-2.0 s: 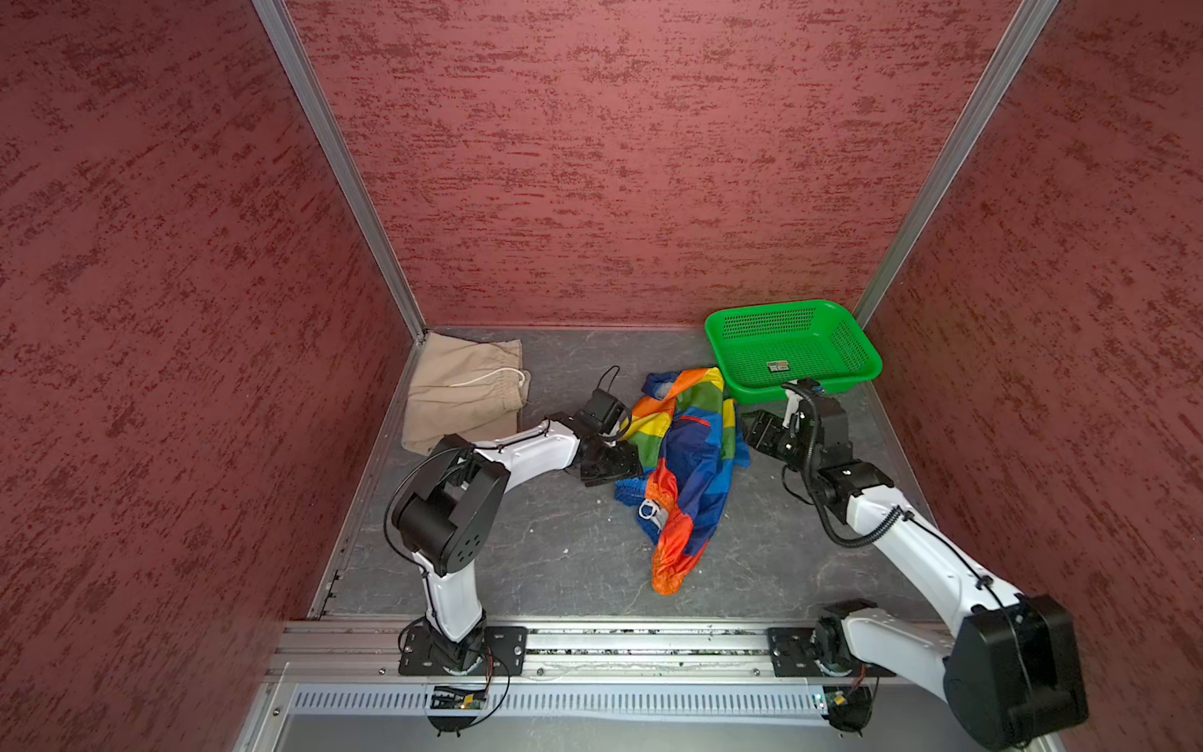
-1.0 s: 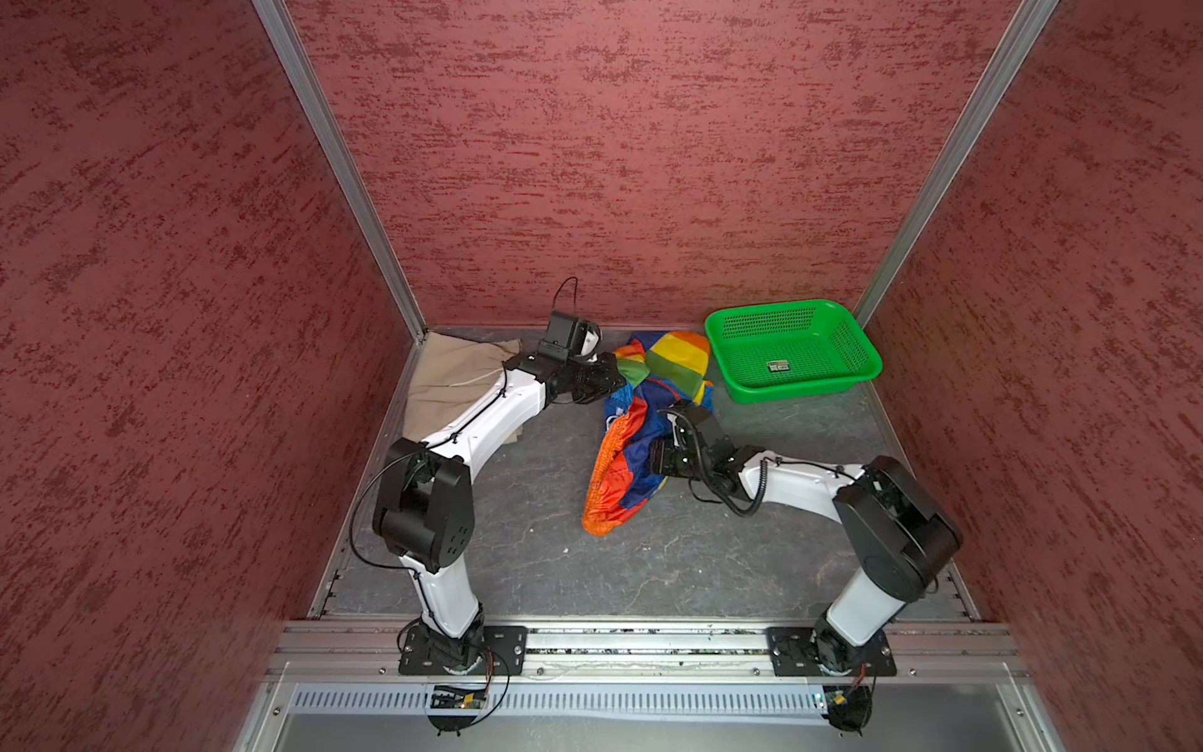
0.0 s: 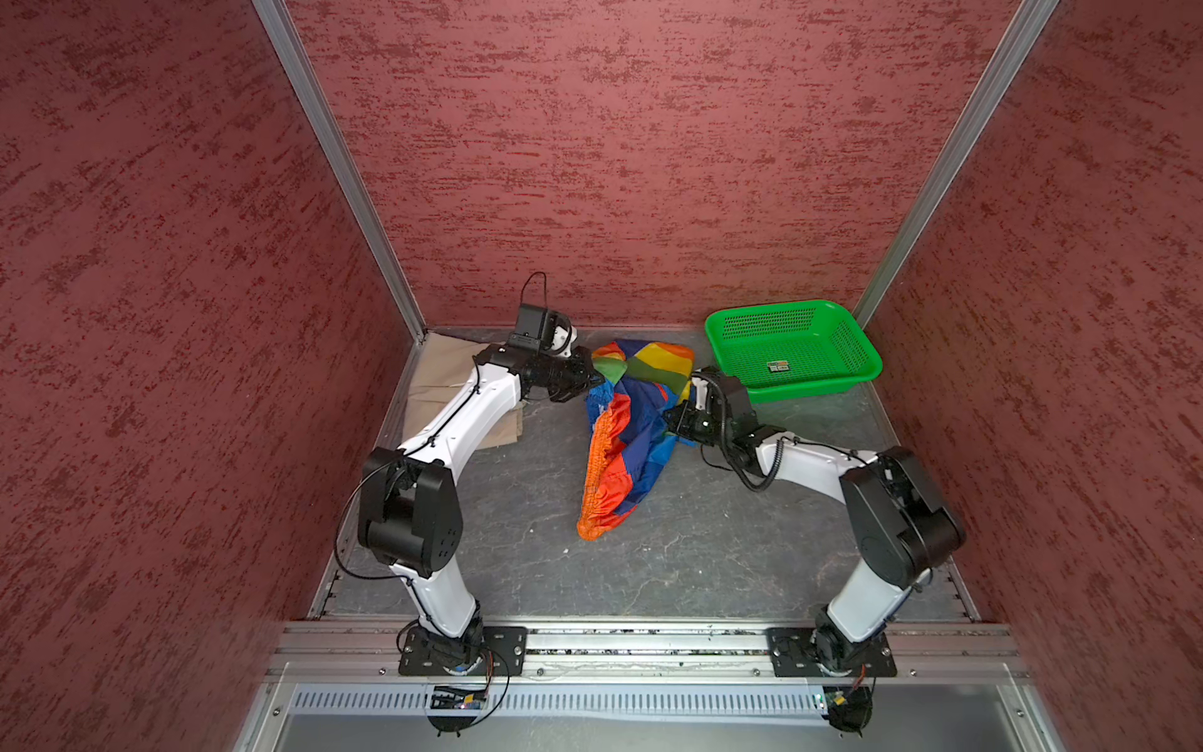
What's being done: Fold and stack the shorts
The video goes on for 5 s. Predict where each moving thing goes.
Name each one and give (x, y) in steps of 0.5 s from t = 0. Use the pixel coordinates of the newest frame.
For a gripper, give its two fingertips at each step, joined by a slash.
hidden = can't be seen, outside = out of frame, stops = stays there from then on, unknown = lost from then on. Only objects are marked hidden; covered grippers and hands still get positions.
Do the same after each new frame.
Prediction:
rainbow striped shorts: (630, 425) (631, 426) (633, 426) (626, 417) (633, 417) (640, 416) (653, 414) (669, 413) stops
robot's left gripper: (603, 380)/(603, 379) (567, 350)/(567, 349) (569, 348)/(570, 348) (570, 339)/(571, 339) (574, 338)/(575, 337) (633, 328)/(634, 327) (633, 338)/(633, 337) (580, 375)/(596, 366) (637, 382)/(657, 364) (645, 362)/(666, 343) (635, 376)/(660, 358)
robot's right gripper: (664, 413)/(664, 413) (705, 446)/(705, 446) (708, 450)/(708, 450) (715, 439)/(733, 447) (715, 417)/(746, 426) (650, 367)/(677, 363) (644, 349)/(644, 348) (671, 346)/(671, 346) (665, 353)/(666, 353) stops

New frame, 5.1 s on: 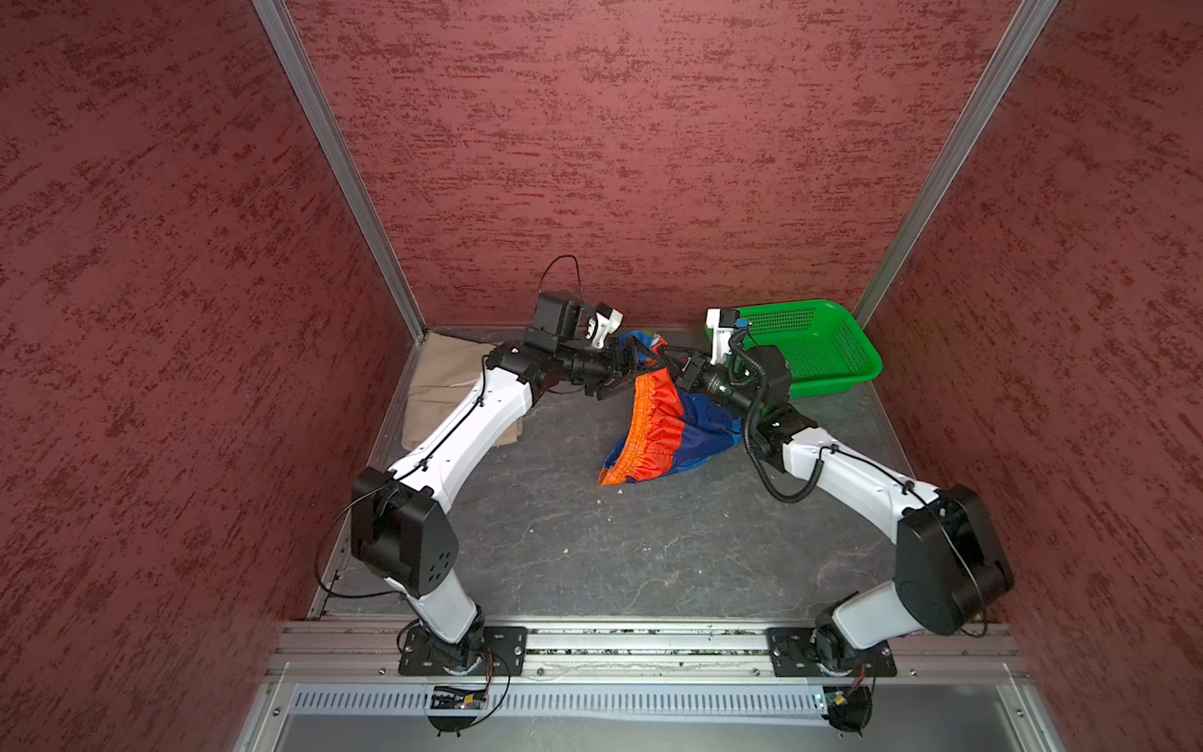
rainbow striped shorts: (669, 421) (669, 417) (645, 410) (621, 402) (611, 388) (651, 357) (653, 357) (630, 373) (632, 373) (629, 363) (638, 331)
robot's left gripper: (639, 383)/(664, 365) (652, 375)/(657, 371) (620, 343)/(621, 343) (607, 320)/(608, 320) (611, 270)/(611, 270) (631, 254)/(631, 253) (636, 251)/(636, 250) (648, 251)/(648, 251) (636, 256)/(636, 255) (620, 258)/(620, 257) (562, 231)/(562, 231)
robot's right gripper: (661, 346)/(661, 346) (663, 342)/(663, 342) (669, 371)/(686, 372) (674, 386)/(704, 388) (571, 452)/(593, 447) (715, 381)/(744, 386) (766, 366)/(790, 386) (717, 353)/(734, 370) (703, 359)/(719, 378) (709, 353)/(709, 353) (790, 269)/(790, 269)

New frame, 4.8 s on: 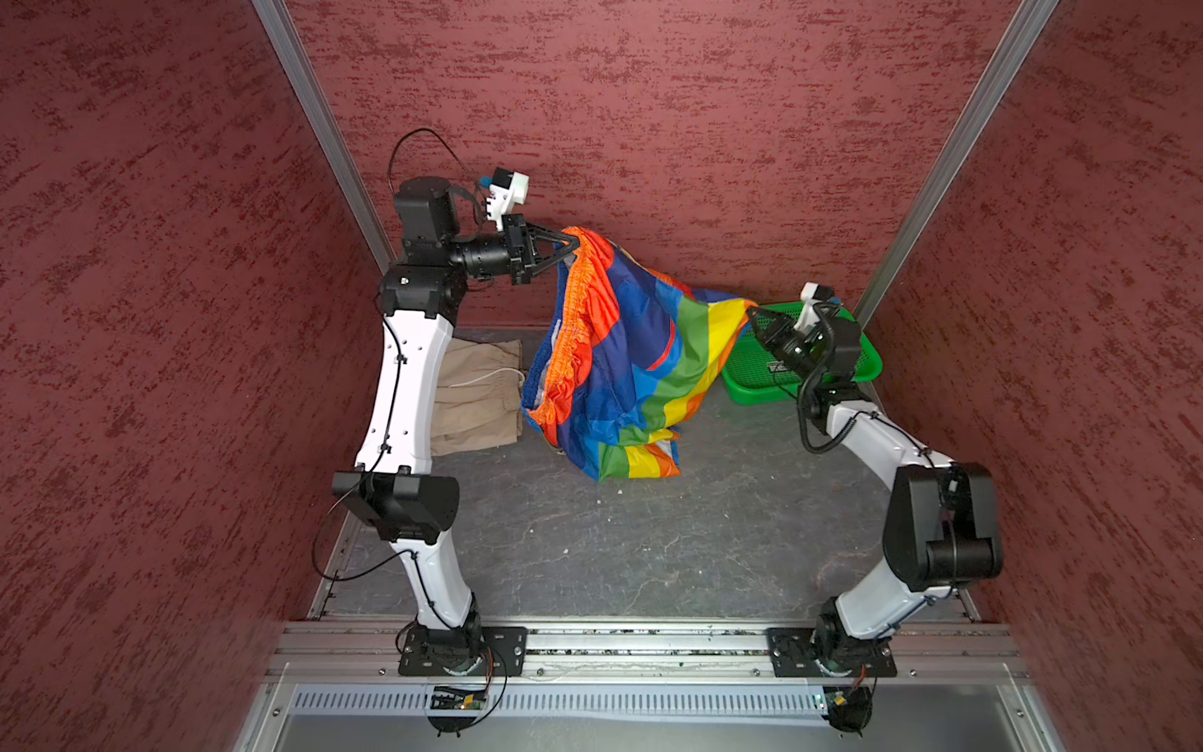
rainbow striped shorts: (626, 352) (661, 290) (660, 348) (662, 412) (670, 440) (676, 463) stops
robot's left gripper: (579, 243)/(579, 243) (541, 218)/(541, 218) (542, 279)/(542, 279) (586, 430)/(586, 430) (612, 531)/(612, 530) (601, 547)/(619, 538) (541, 482)/(565, 463) (528, 465)/(546, 440) (540, 445)/(544, 438) (529, 441)/(543, 420) (533, 468)/(551, 440)
robot's right gripper: (751, 307)/(751, 307) (825, 198)/(825, 198) (817, 331)/(818, 331) (797, 435)/(797, 435) (808, 453)/(819, 467) (752, 407)/(768, 415) (613, 469)/(638, 455) (604, 517)/(627, 498) (623, 530)/(623, 529) (620, 514)/(621, 514) (622, 516)/(622, 516)

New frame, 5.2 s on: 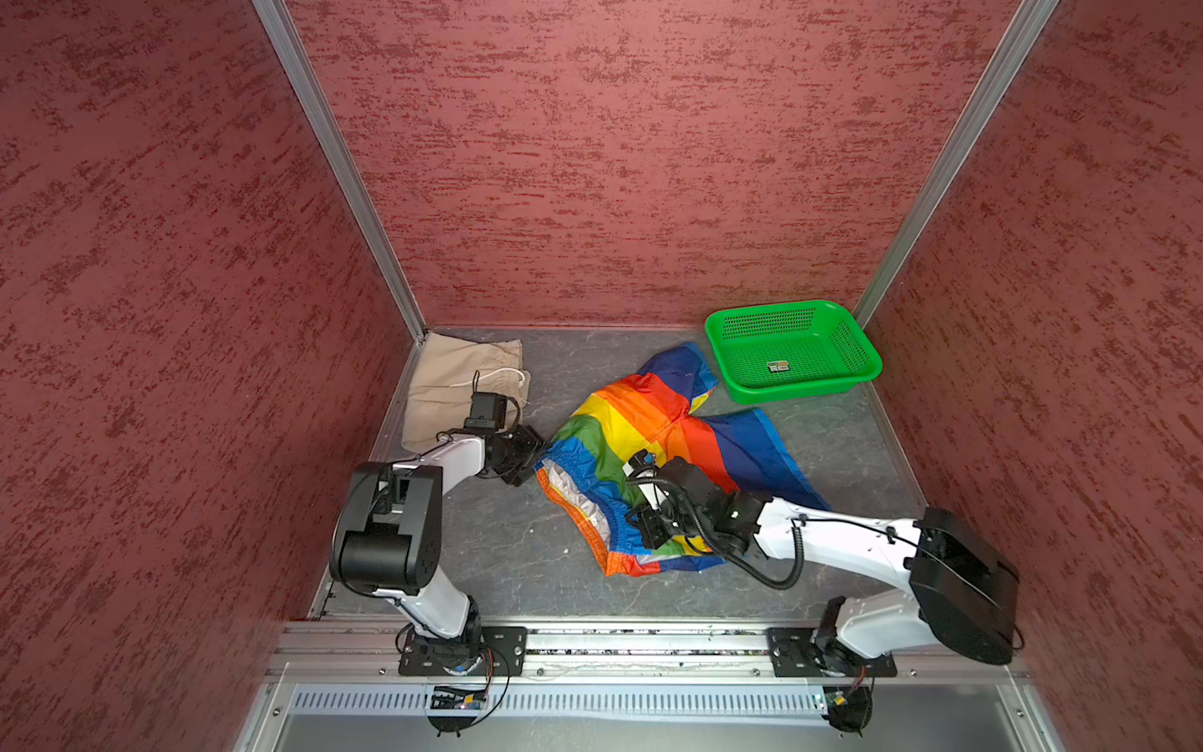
rainbow striped shorts: (675, 464) (674, 467) (673, 468) (670, 469) (657, 487) (643, 489) (637, 482) (634, 478) stops
robot's left gripper: (535, 470)/(551, 446) (533, 465)/(550, 437) (536, 467)/(552, 439) (551, 443)/(551, 443) (553, 419)/(553, 419) (546, 403)/(546, 402) (544, 399)/(549, 375) (561, 372)/(574, 355) (583, 379)/(595, 371) (522, 390)/(523, 389) (532, 405)/(550, 384)
robot's right gripper: (625, 520)/(626, 520) (626, 517)/(626, 517) (621, 518)/(621, 517) (615, 522)/(615, 522) (562, 530)/(562, 530) (545, 545)/(556, 530) (664, 437)/(687, 434) (756, 420)/(775, 428) (741, 379)/(759, 392) (725, 369)/(746, 384) (696, 393)/(722, 404)

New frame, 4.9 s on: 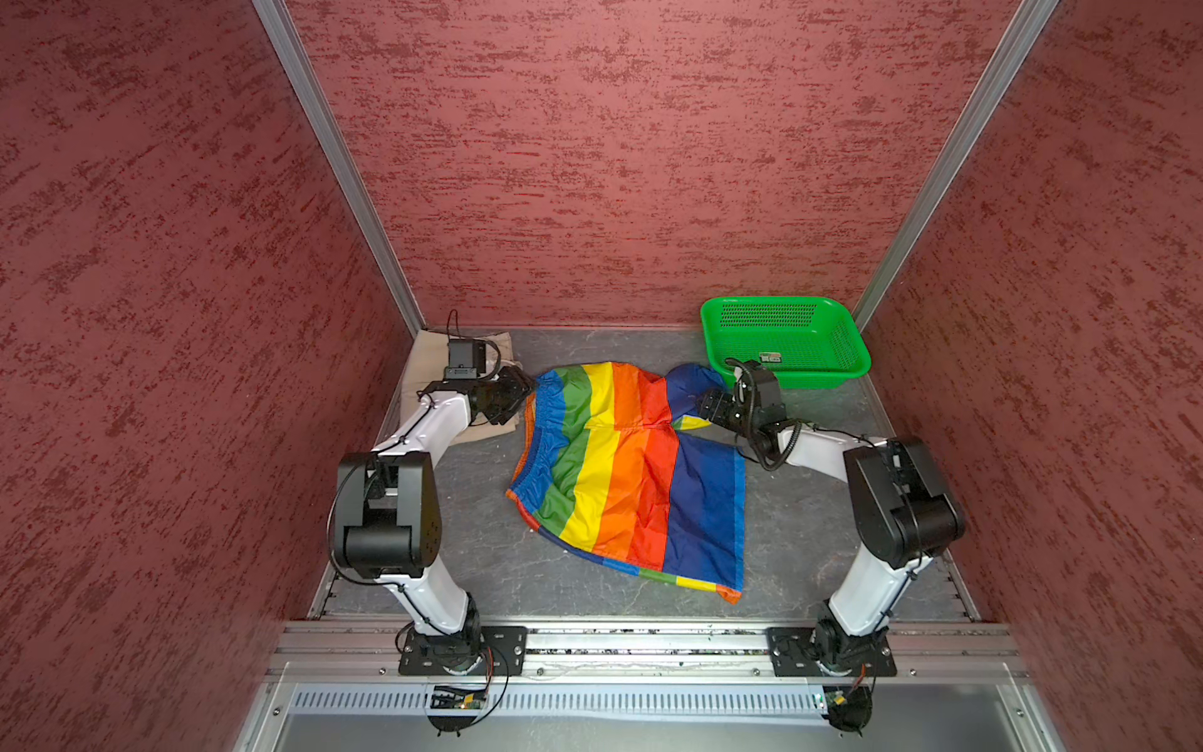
rainbow striped shorts: (630, 476) (630, 476) (630, 476) (630, 476) (634, 483) (639, 490) (643, 496) (643, 496) (642, 492) stops
robot's left gripper: (522, 404)/(539, 384) (538, 411)/(557, 390) (540, 407)/(544, 402) (542, 405)/(542, 404) (529, 410)/(529, 410) (545, 405)/(561, 386) (565, 393)/(577, 383) (571, 392)/(581, 384) (551, 384)/(552, 383) (535, 398)/(546, 382) (555, 386)/(582, 364)
robot's right gripper: (698, 398)/(726, 409) (691, 393)/(713, 402) (705, 419)/(733, 426) (706, 403)/(712, 404) (736, 446)/(736, 446) (746, 459)/(746, 460) (743, 457)/(743, 457) (742, 455)/(742, 455) (766, 432)/(767, 433) (749, 463)/(772, 473) (733, 404)/(758, 414)

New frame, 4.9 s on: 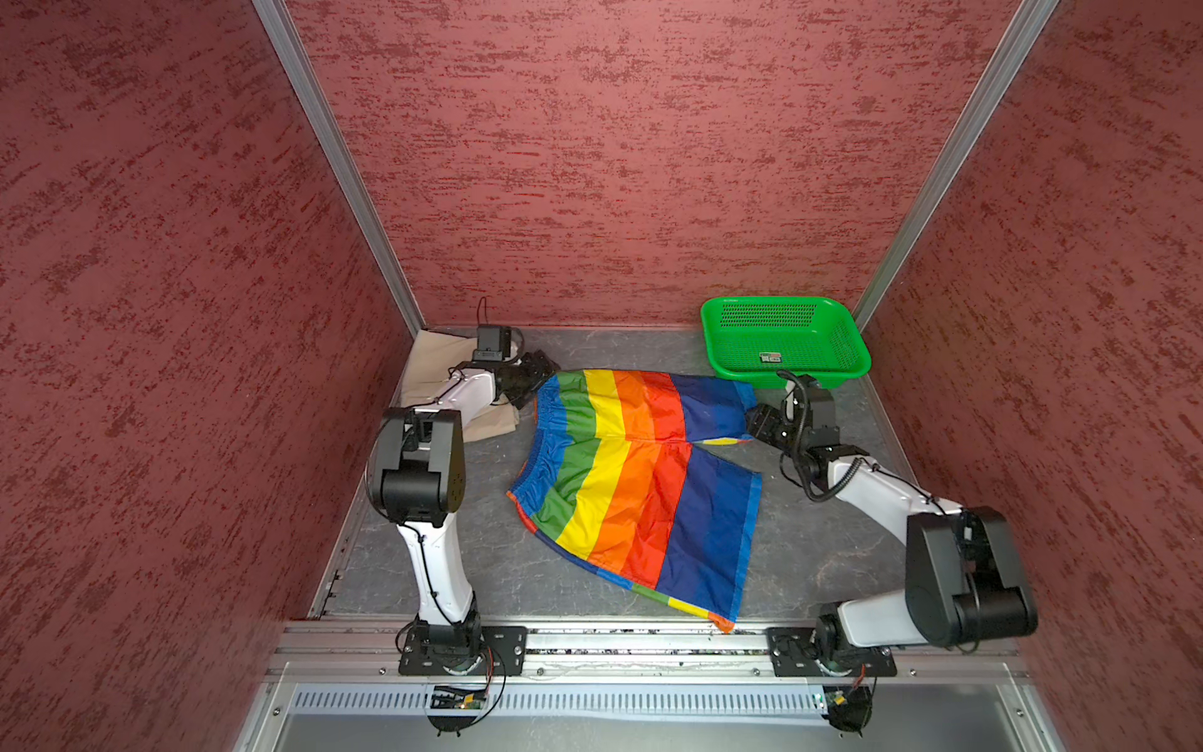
rainbow striped shorts: (641, 485) (649, 489) (617, 492) stops
robot's left gripper: (538, 391)/(560, 368) (598, 384)/(619, 371) (594, 385)/(607, 376) (588, 404)/(599, 395) (655, 410)/(682, 403) (675, 427)/(699, 423) (674, 446)/(691, 444) (676, 454)/(682, 454) stops
robot's right gripper: (745, 413)/(769, 424) (705, 426)/(714, 428) (661, 439)/(669, 440) (716, 417)/(731, 426) (747, 424)/(758, 437) (728, 409)/(738, 424) (700, 388)/(706, 399) (718, 369)/(718, 369) (734, 389)/(743, 394) (717, 406)/(731, 413) (710, 397)/(722, 403)

